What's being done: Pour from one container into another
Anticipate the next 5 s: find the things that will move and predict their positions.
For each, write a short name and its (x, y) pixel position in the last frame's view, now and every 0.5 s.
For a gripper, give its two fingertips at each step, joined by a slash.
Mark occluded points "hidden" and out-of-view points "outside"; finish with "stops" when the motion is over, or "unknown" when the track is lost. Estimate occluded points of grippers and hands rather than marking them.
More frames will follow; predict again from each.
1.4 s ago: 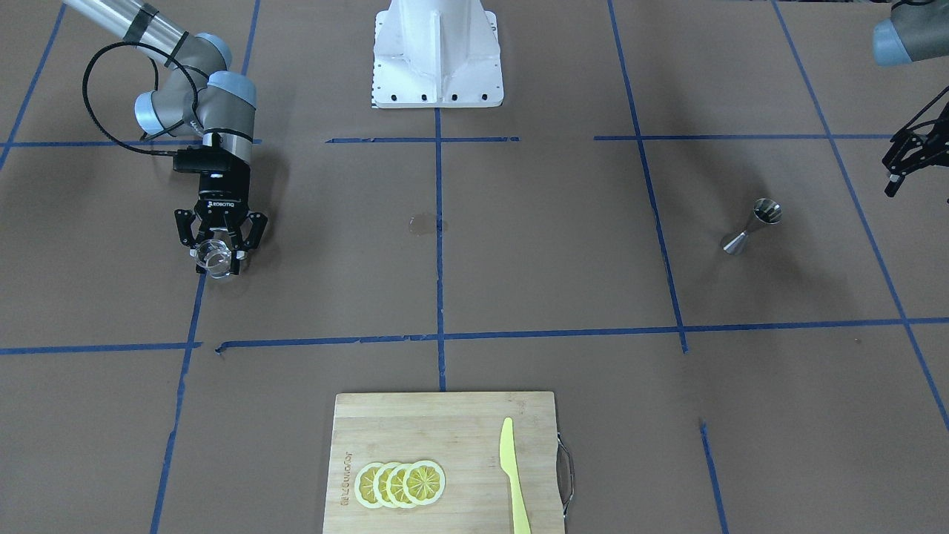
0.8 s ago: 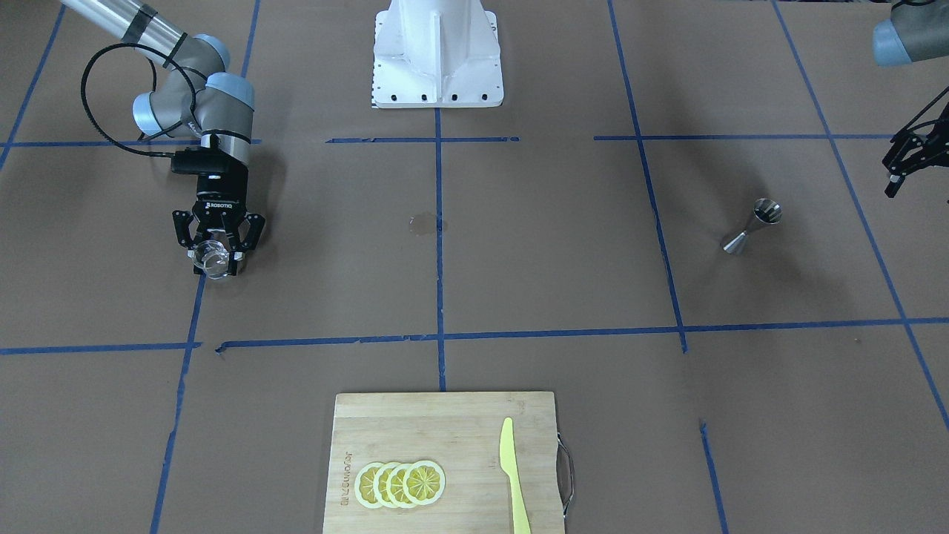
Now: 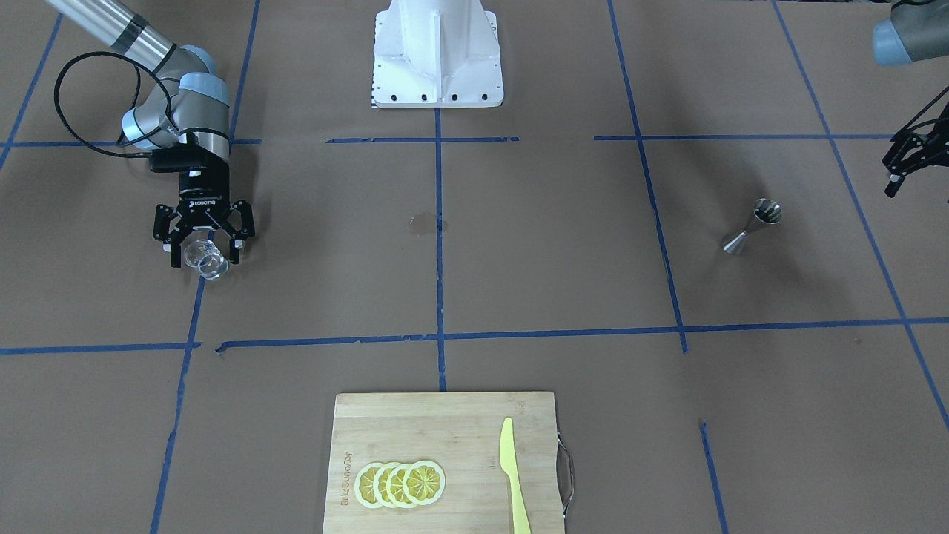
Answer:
robot's left gripper: outside/(892, 195) outside/(892, 196) outside/(892, 196) outside/(891, 200) outside/(891, 209) outside/(892, 209) outside/(931, 211) outside outside outside outside
robot's right gripper: (232, 265)/(178, 269) (230, 244)/(177, 249) (200, 212)/(145, 218) (145, 206)/(86, 216) (97, 254)/(33, 266) (52, 315)/outside outside outside outside outside outside

